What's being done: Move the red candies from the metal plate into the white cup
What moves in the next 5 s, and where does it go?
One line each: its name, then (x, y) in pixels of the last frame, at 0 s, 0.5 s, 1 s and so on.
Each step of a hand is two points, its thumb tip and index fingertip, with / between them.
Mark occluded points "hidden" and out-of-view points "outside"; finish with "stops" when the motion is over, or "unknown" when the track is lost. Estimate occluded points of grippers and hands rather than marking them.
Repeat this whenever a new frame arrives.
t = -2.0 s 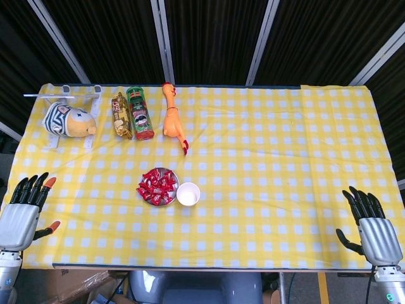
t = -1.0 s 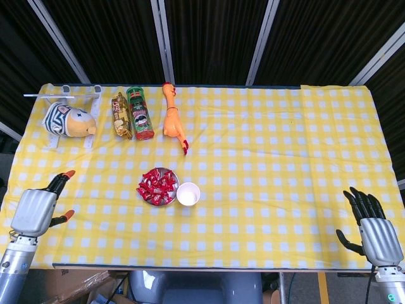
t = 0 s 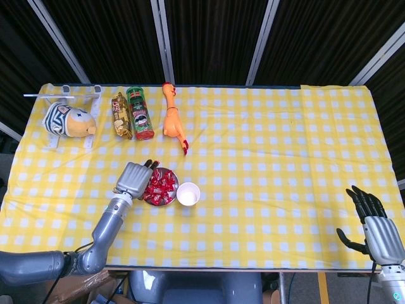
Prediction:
red wrapped candy: (154, 182) hidden hidden hidden hidden (161, 177) (172, 178) (189, 190) (189, 194) stops
red wrapped candy: (149, 175) hidden hidden hidden hidden hidden hidden (140, 178) stops
left robot hand: (144, 197)/(158, 163) (151, 196)/(162, 169) (154, 191)/(162, 174) (155, 187)/(162, 176) (156, 184)/(162, 174) (158, 179)/(164, 169) (172, 176)/(178, 167) (188, 188)/(194, 177) (187, 192)/(194, 181) (187, 195)/(197, 175) (168, 192)/(182, 161)

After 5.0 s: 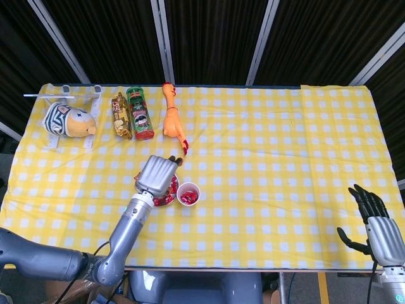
red wrapped candy: hidden (167, 185) (168, 187) (166, 189) hidden (161, 189) (177, 181) (197, 189) (199, 189) (192, 193) (191, 192)
left robot hand: (168, 192)/(182, 161) (158, 193)/(168, 171) (163, 194)/(171, 179) (161, 192)/(167, 182) (159, 191)/(165, 181) (157, 186)/(163, 175) (173, 183)/(179, 172) (192, 192)/(199, 181) (193, 193)/(202, 178) (192, 198)/(203, 179) (180, 203)/(195, 177)

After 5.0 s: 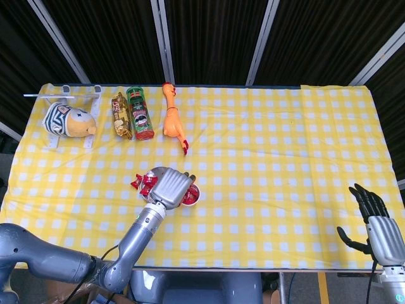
red wrapped candy: hidden (166, 196) (166, 196) (167, 195) (168, 192) (168, 191) (166, 193) (165, 193) (175, 187) (187, 196) (189, 199)
left robot hand: (180, 203)/(195, 177) (165, 196)/(180, 166) (158, 196)/(170, 168) (161, 197)/(171, 176) (164, 195)/(172, 179) (165, 193)/(172, 181) (165, 193)/(170, 182) (162, 189)/(168, 177) (171, 184)/(178, 170) (184, 191)/(192, 179) (185, 198)/(195, 179)

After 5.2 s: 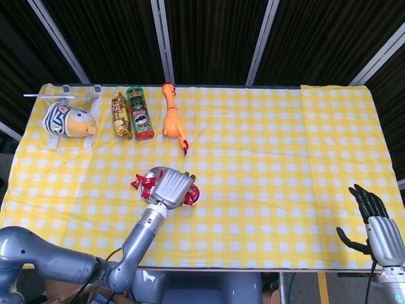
red wrapped candy: (137, 181) (137, 181) hidden (137, 181) (137, 181) hidden (134, 180) (151, 177) (178, 187) (189, 193) (188, 193)
left robot hand: (183, 200)/(194, 177) (176, 196)/(187, 169) (149, 188)/(158, 158) (128, 191)/(136, 164) (132, 190)/(138, 168) (134, 188)/(140, 172) (133, 185)/(138, 172) (149, 181)/(156, 167) (177, 190)/(185, 175) (185, 197)/(197, 176) (177, 195)/(189, 166)

